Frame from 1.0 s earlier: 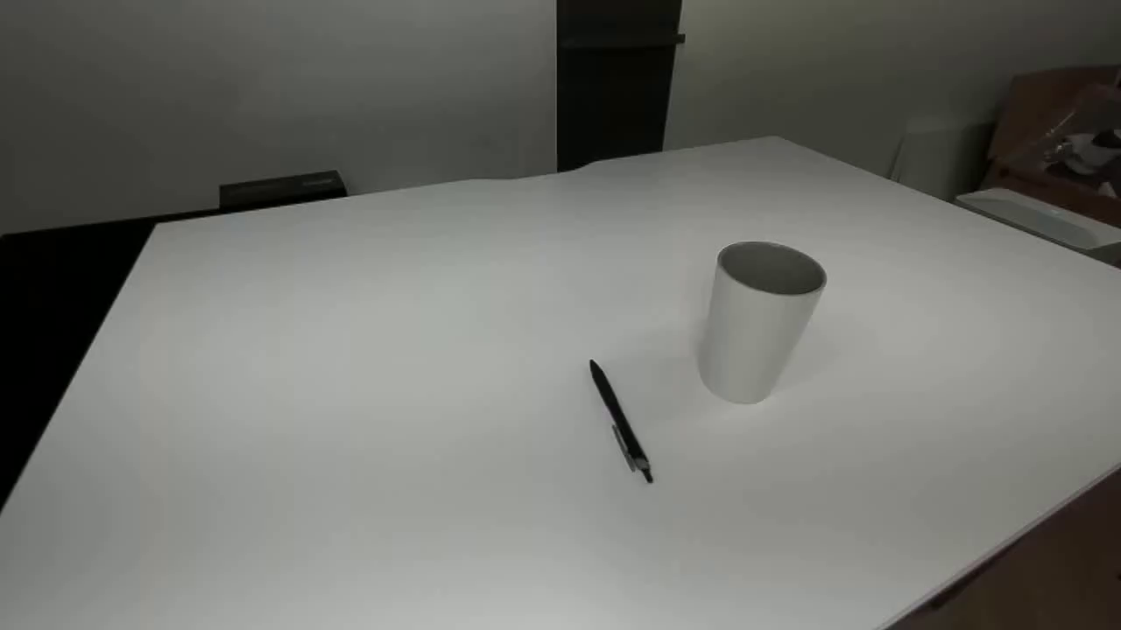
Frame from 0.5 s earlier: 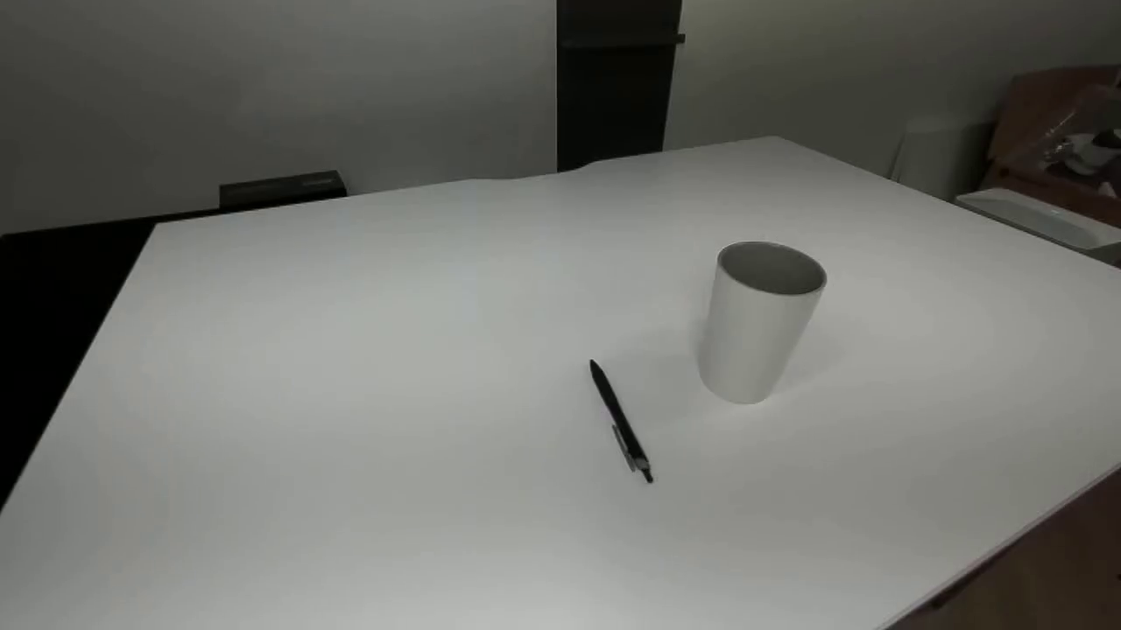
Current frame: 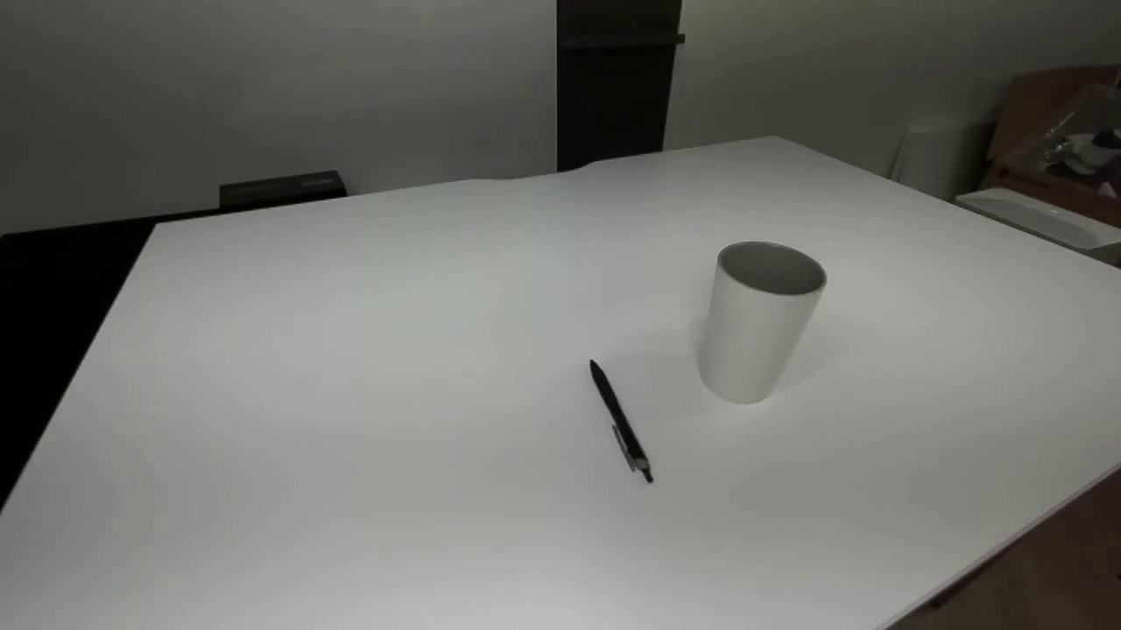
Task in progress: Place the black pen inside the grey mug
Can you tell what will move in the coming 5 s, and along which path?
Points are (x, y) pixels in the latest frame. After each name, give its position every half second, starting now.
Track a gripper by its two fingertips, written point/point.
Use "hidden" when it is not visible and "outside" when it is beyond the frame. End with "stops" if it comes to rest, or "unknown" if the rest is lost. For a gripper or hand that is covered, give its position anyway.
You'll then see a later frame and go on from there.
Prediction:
black pen: (622, 422) (622, 422) (622, 422) (622, 422) (622, 422) (622, 422) (622, 422) (622, 422) (622, 422) (627, 414) (683, 311)
black robot gripper: outside outside (704, 88)/(815, 42) (637, 237)/(758, 183) (615, 253)/(739, 199) (602, 337)/(718, 290) (590, 411)/(693, 373) (581, 423)/(657, 399) (587, 424)/(628, 414) (608, 408)/(625, 403) (656, 302)/(672, 298)

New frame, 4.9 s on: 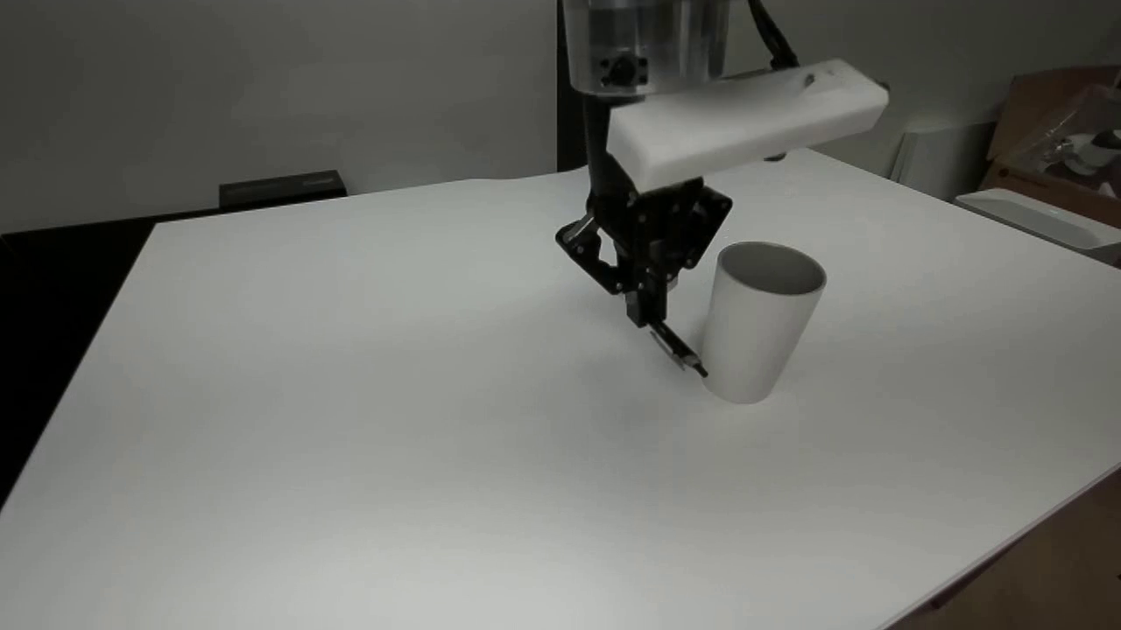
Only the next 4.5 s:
black pen: (666, 334) (801, 161) (991, 30) (943, 108) (974, 142) (965, 157) (905, 173) (845, 216) (785, 290) (753, 329)
black robot gripper: (641, 324)/(657, 320) (755, 166)/(778, 159) (946, 56)/(969, 44) (885, 136)/(907, 124) (924, 169)/(948, 155) (926, 185)/(948, 171) (869, 203)/(889, 193) (813, 213)/(846, 209) (758, 211)/(823, 218) (729, 210)/(811, 222)

